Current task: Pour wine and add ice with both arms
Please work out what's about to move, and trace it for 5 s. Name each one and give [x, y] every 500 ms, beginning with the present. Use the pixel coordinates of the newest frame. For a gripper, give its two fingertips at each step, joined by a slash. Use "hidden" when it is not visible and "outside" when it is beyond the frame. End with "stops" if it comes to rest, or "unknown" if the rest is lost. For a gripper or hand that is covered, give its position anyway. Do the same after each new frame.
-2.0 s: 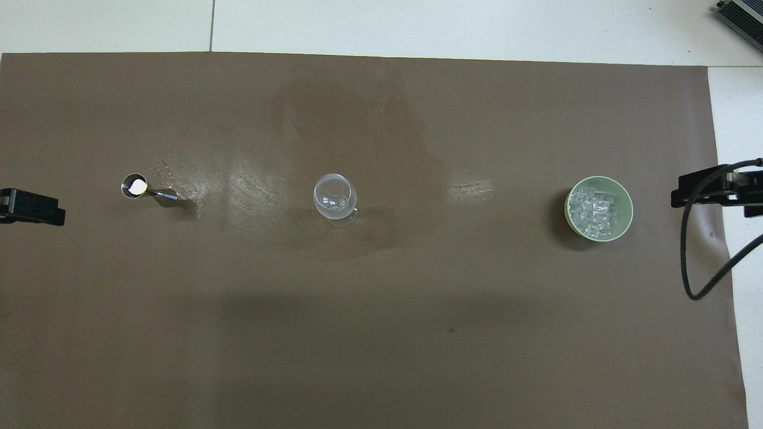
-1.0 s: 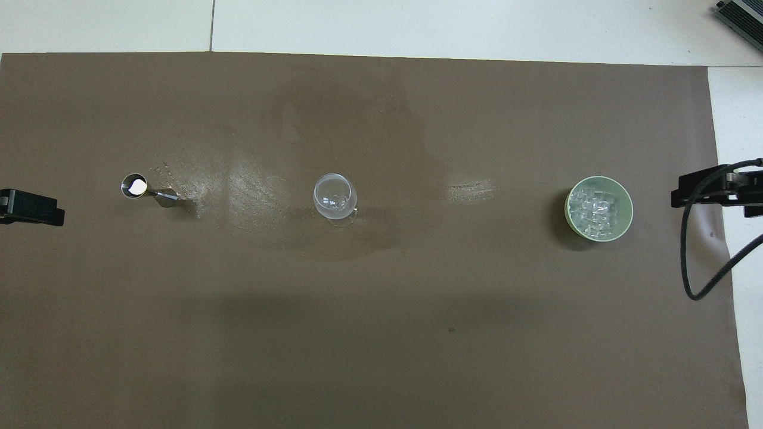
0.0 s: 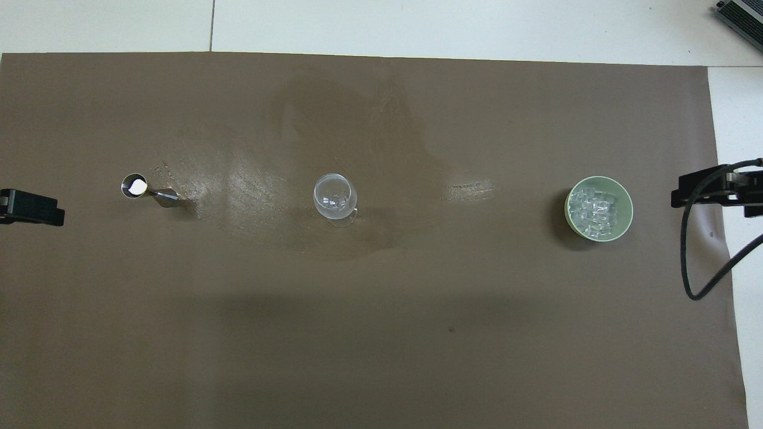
robot's left gripper: [57, 217]/outside [58, 218]/outside [62, 221]/outside [63, 222]/outside [63, 224]/outside [68, 226]/[6, 228] [52, 222]/[9, 236] [63, 228]/[33, 261] [68, 233]/[44, 278] [40, 237]/[15, 283] [33, 227]/[16, 275]

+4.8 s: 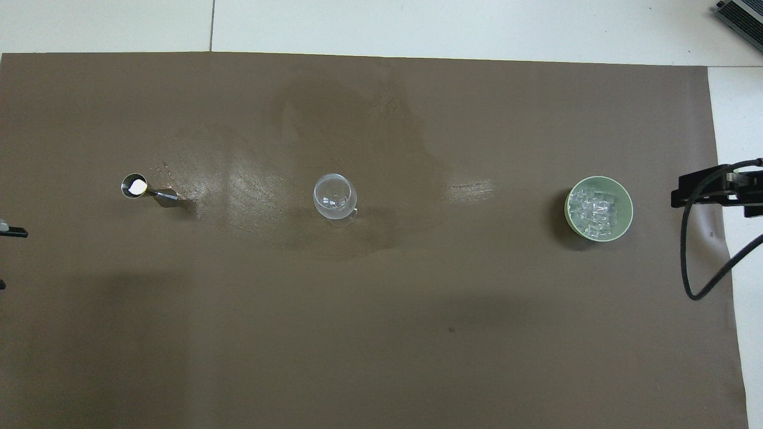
robot's left gripper: [22, 234]/[2, 282] [51, 213]/[42, 263] [55, 193]/[52, 241] [78, 205]/[72, 252] [88, 206]/[85, 253] [100, 186]/[103, 232] [117, 178]/[119, 222] [121, 167]/[125, 207] [137, 164]/[141, 205] [143, 165]/[147, 207] [147, 166]/[151, 207]

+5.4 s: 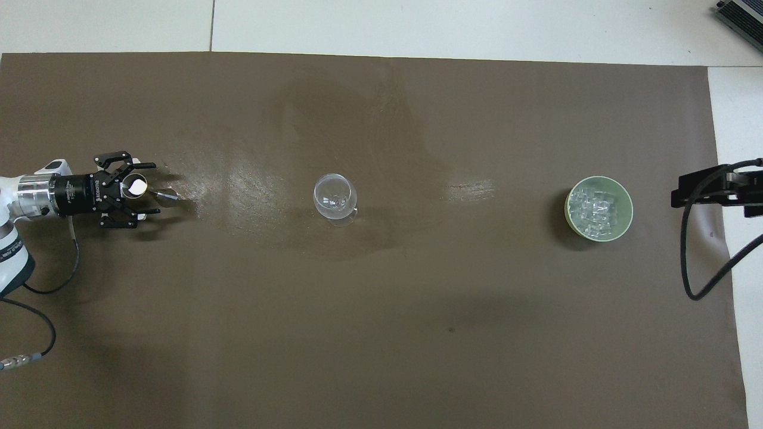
steel jigger: [148, 191] [148, 188] [147, 187] [151, 187] [158, 184] [170, 182] [188, 176] [218, 171] [252, 167] [271, 163] [277, 165]
robot's left gripper: [153, 167]/[158, 208] [161, 178]/[163, 196] [160, 182]/[161, 193] [165, 184]/[165, 193] [171, 180]/[171, 190] [186, 179]/[186, 190] [201, 172]/[201, 183] [233, 167]/[232, 179] [269, 168]/[268, 179] [290, 153]/[290, 164] [280, 166]/[280, 177]

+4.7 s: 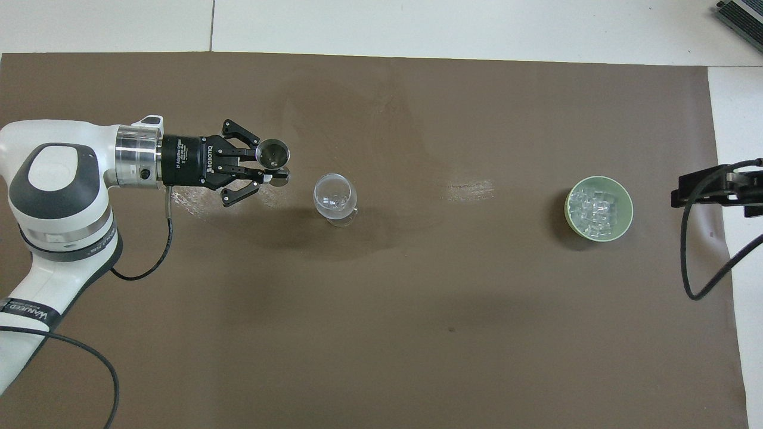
steel jigger: [274, 161] [280, 169] [284, 172] [288, 175] [294, 179] [305, 182] [304, 184] [302, 187] [304, 182] stops
robot's left gripper: [285, 159]/[285, 171] [283, 165]/[282, 177] [287, 170]/[286, 182] [290, 168]/[289, 180] [291, 172]/[290, 184] [298, 176]/[297, 187] [296, 176]/[294, 188] [291, 178]/[289, 189] [293, 173]/[291, 185] [291, 168]/[289, 180] [295, 167]/[292, 178]

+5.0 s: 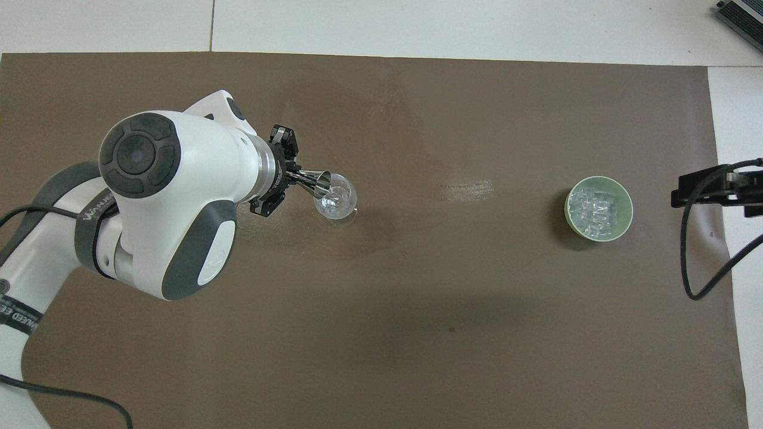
steel jigger: [310, 181] [306, 180] [304, 177] [308, 175] [312, 170] [314, 167] [314, 175] [306, 178] [253, 179] [182, 214] [141, 237]
robot's left gripper: [294, 166]/[291, 178] [290, 164]/[286, 175] [286, 156]/[281, 167] [291, 154]/[285, 165] [291, 144]/[284, 155] [297, 140]/[290, 151] [297, 157]/[293, 168] [294, 165]/[292, 177] [248, 163]/[246, 175] [180, 199]/[177, 209] [150, 225]/[147, 235]
robot's right gripper: [745, 209]/[677, 200] [745, 209]/[677, 200] [745, 209]/[677, 200] [745, 209]/[677, 200] [745, 209]/[677, 200] [745, 209]/[677, 200] [745, 209]/[677, 200] [745, 209]/[677, 200] [745, 209]/[677, 200] [750, 210]/[682, 199] [724, 199]/[662, 196]

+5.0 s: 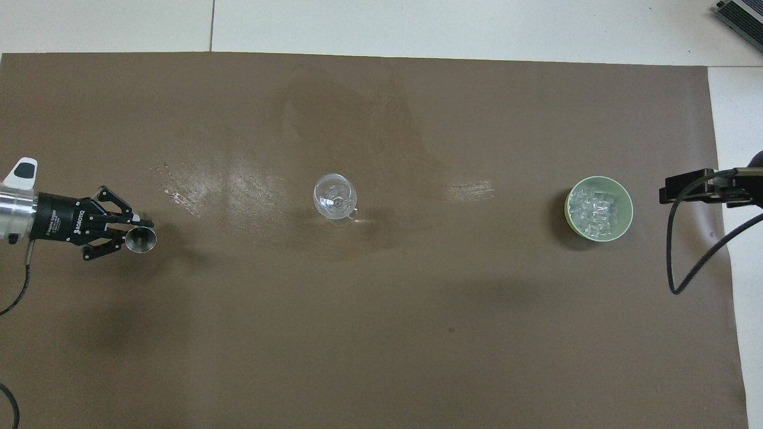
steel jigger: [142, 237] [135, 230] [140, 219] [142, 221] stops
robot's left gripper: [151, 224]/[148, 234] [149, 221]/[147, 232] [157, 213]/[157, 223] [153, 217]/[154, 227] [158, 218]/[159, 228] [155, 213]/[156, 234] [138, 201]/[141, 243] [103, 214]/[93, 258] [71, 210]/[42, 245] [82, 183]/[32, 201] [104, 175]/[41, 185]
robot's right gripper: [727, 200]/[664, 196] [675, 197]/[622, 200] [645, 202]/[598, 208] [625, 198]/[585, 203] [614, 202]/[583, 206] [607, 205]/[584, 208] [600, 206]/[590, 207] [619, 190]/[608, 191] [627, 168]/[615, 167] [561, 148]/[549, 144] [468, 144]/[456, 139]

